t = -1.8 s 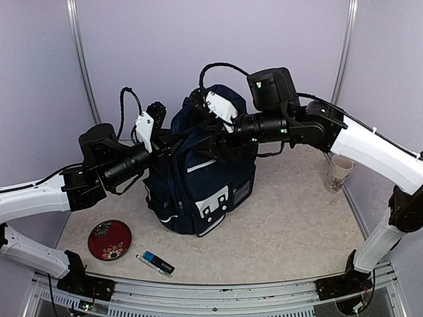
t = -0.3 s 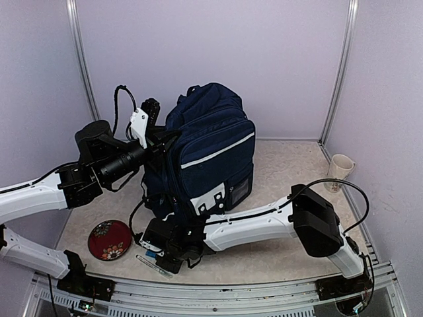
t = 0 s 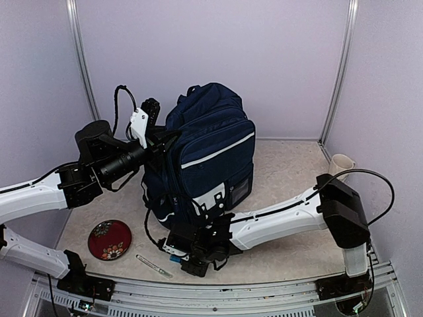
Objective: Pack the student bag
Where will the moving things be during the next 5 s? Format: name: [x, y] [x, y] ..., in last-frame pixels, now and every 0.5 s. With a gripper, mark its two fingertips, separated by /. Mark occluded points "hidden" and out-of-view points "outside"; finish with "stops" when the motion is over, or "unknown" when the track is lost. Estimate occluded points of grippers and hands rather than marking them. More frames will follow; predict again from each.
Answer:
black highlighter with blue cap: [186, 264] [211, 273] [213, 272] [202, 157] [205, 131] [213, 126] hidden hidden hidden hidden hidden
white pen with green tip: [154, 266] [154, 266] [154, 266] [154, 266] [154, 266] [154, 266] [154, 266] [156, 266] [168, 269] [181, 271] [216, 275]
robot's right gripper: [189, 266]/[192, 260] [215, 280]/[217, 269] [217, 275]/[217, 269] [199, 165]/[200, 156] [203, 122]/[204, 116] [214, 132]/[217, 123] [214, 133]/[220, 117] [154, 258]/[158, 233] [150, 271]/[155, 255] [165, 270]/[165, 267] [224, 278]/[225, 276]

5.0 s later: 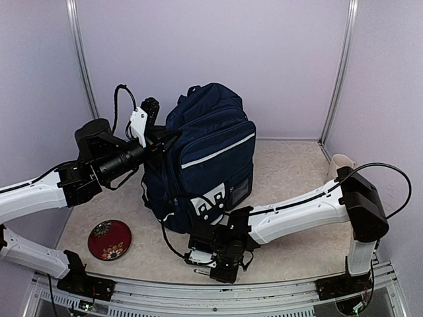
white pen with green tip: [215, 275] [220, 273] [218, 266] [212, 211] [212, 131] [214, 111] hidden hidden hidden hidden hidden
robot's left gripper: [177, 130]/[179, 131] [176, 130]/[178, 131] [176, 130]/[178, 131] [176, 130]/[177, 131] [176, 131]/[177, 132] [176, 131]/[177, 132] [179, 134]/[180, 135] [181, 138]/[183, 140] [173, 146]/[174, 148] [165, 150]/[167, 153] [167, 151]/[168, 153]
robot's right gripper: [222, 278]/[222, 276] [226, 276]/[228, 271] [224, 270]/[224, 269] [207, 240]/[208, 238] [212, 115]/[212, 114] [213, 118]/[214, 116] [225, 128]/[229, 115] [252, 128]/[259, 113] [265, 167]/[270, 162] [251, 182]/[255, 176] [251, 171]/[254, 165]

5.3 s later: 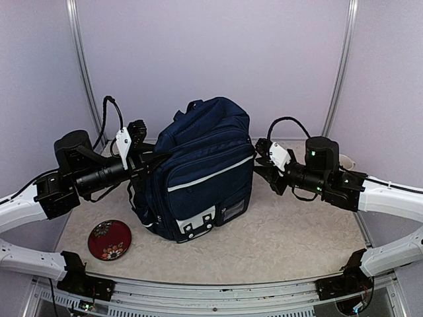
navy blue backpack: [197, 171] [198, 171] [198, 171] [198, 171] [198, 171] [199, 172] [201, 173] [200, 171] [203, 167] [213, 157] [204, 169]
robot's left gripper: [169, 150]/[170, 153] [170, 152]/[171, 154] [170, 152]/[172, 154] [171, 152]/[172, 154] [172, 152]/[173, 154] [174, 155]/[175, 157] [177, 157]/[178, 159] [171, 150]/[172, 152] [173, 137]/[175, 138] [218, 150]/[225, 160] [203, 197]/[202, 257]
robot's right gripper: [253, 167]/[257, 161] [255, 170]/[261, 161] [254, 181]/[259, 171] [252, 170]/[257, 162] [251, 165]/[253, 162] [256, 152]/[257, 151] [252, 145]/[253, 144] [247, 129]/[247, 128] [233, 104]/[233, 103] [222, 90]/[222, 89] [219, 96]/[219, 96]

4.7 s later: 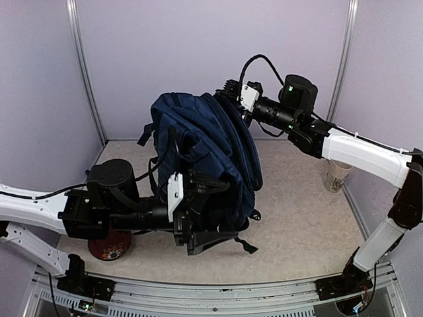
navy blue backpack: [206, 165] [203, 172] [192, 176] [197, 180] [201, 171] [204, 171] [206, 191] [211, 201] [213, 207] stops
robot's left gripper: [230, 187]/[237, 233] [152, 156]/[155, 215] [176, 72]/[190, 89] [203, 108]/[211, 131] [221, 139]/[221, 139] [203, 109]/[203, 110] [207, 156]/[207, 157] [222, 196]/[223, 196] stops
robot's right gripper: [217, 93]/[217, 92] [220, 100]/[220, 100] [224, 108]/[224, 107] [225, 106]/[225, 105] [220, 110]/[220, 110] [203, 87]/[203, 86] [223, 183]/[234, 157] [272, 142]/[282, 120] [235, 172]/[242, 163] [234, 157]/[238, 146] [215, 169]/[219, 158]

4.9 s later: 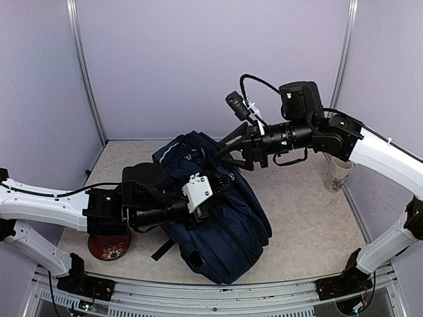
navy blue backpack: [213, 207] [213, 207] [213, 207] [212, 206] [212, 205] [212, 205] [213, 205] [212, 207] [212, 210] [209, 213] [208, 213]
robot's left gripper: [225, 195]/[225, 196] [225, 196]/[225, 197] [223, 195]/[223, 196] [222, 194]/[223, 194] [224, 190]/[224, 191] [223, 188]/[223, 189] [225, 189]/[225, 190] [226, 190]/[227, 191] [226, 199]/[226, 230] [222, 159]/[224, 190] [229, 183]/[229, 192]
robot's right gripper: [216, 156]/[220, 145] [217, 174]/[219, 163] [236, 199]/[233, 190] [240, 188]/[240, 179] [247, 212]/[249, 210] [242, 196]/[244, 194] [238, 179]/[240, 178] [240, 175]/[240, 175] [240, 180]/[240, 180] [238, 185]/[238, 185] [242, 187]/[242, 187]

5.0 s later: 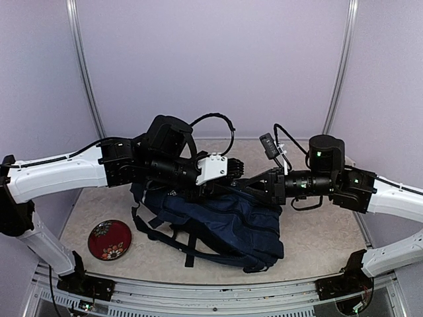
navy blue backpack: [208, 213] [207, 214] [207, 214] [222, 204] [242, 206] [247, 217] [244, 222] [232, 232] [219, 240] [211, 241] [209, 242]
robot's left gripper: [230, 182]/[229, 192] [219, 185]/[219, 187] [189, 173]/[189, 176] [183, 157]/[183, 160] [178, 147]/[185, 182] [235, 132]/[251, 174] [247, 171]/[260, 187] [244, 207]/[244, 208] [227, 240]/[227, 241] [227, 240]/[227, 241] [229, 236]/[231, 275]
robot's right gripper: [241, 186]/[241, 186] [248, 186]/[248, 186] [274, 183]/[274, 183] [287, 126]/[287, 126] [281, 138]/[281, 138] [268, 139]/[268, 139] [265, 142]/[265, 142] [271, 162]/[271, 162] [266, 189]/[266, 188] [252, 186]/[252, 186] [242, 171]/[255, 164]

